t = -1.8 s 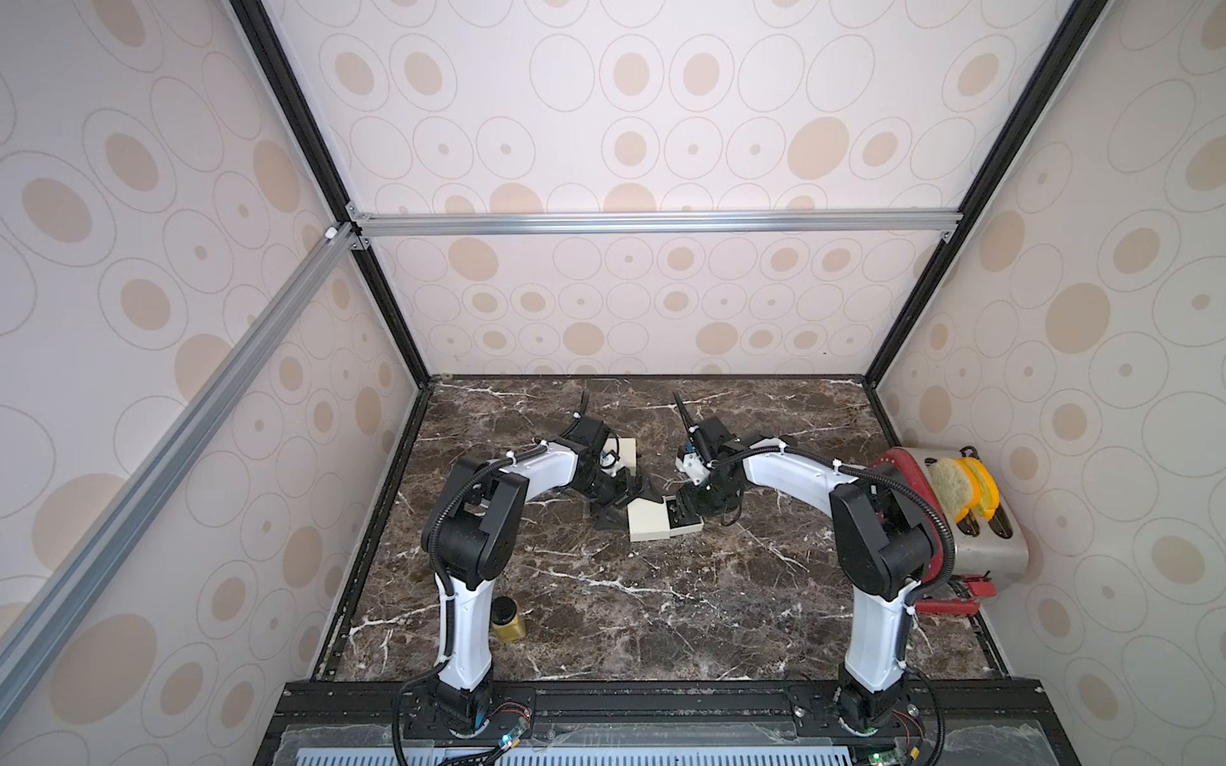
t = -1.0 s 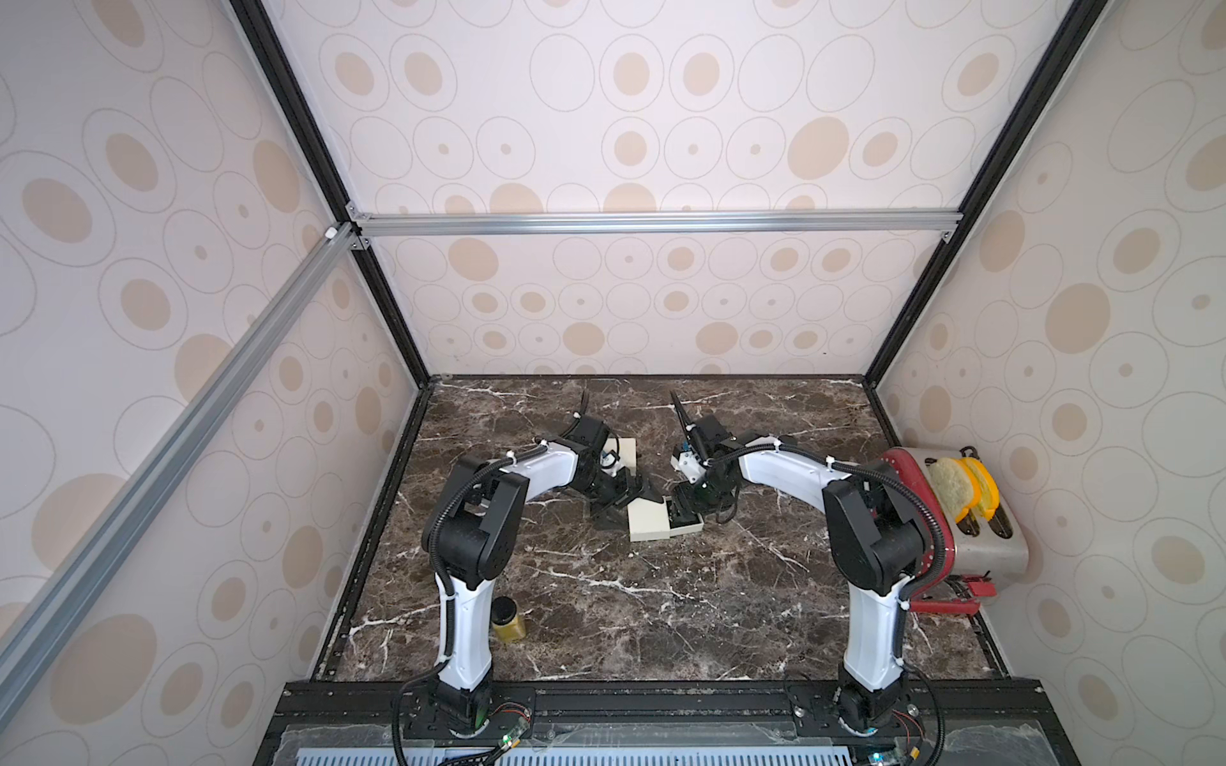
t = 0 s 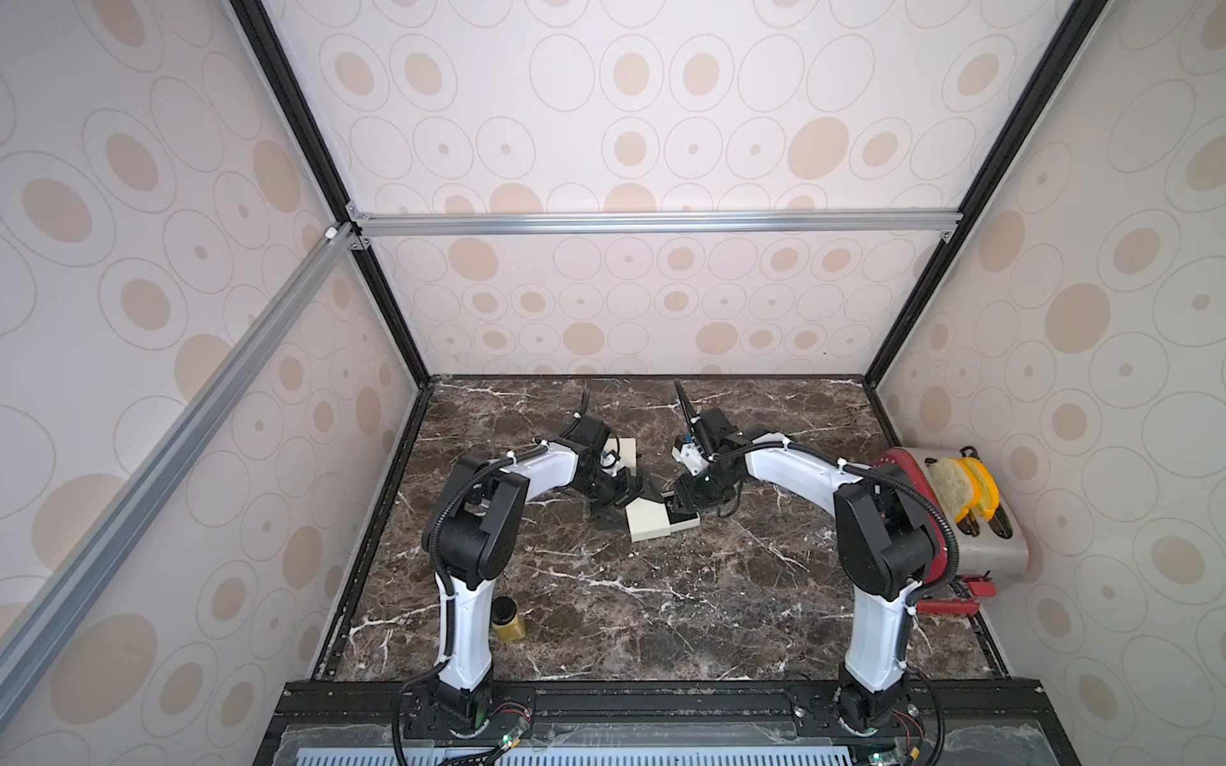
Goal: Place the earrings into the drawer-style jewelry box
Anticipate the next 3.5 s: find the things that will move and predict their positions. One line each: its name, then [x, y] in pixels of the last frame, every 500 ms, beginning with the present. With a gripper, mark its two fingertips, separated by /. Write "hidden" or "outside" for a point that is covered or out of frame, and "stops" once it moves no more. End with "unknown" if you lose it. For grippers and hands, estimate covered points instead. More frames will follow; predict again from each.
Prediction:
left gripper: [657, 504]/[663, 500] [659, 504]/[665, 500] [661, 498]/[667, 494] [628, 498]/[633, 487] [596, 498]/[599, 481] [561, 501]/[563, 480] [535, 509]/[538, 488] [521, 511]/[525, 490]
right gripper: [669, 506]/[667, 500] [669, 506]/[667, 500] [669, 509]/[667, 502] [691, 509]/[686, 495] [714, 508]/[706, 488] [740, 509]/[731, 487] [768, 519]/[760, 497] [785, 532]/[776, 511]

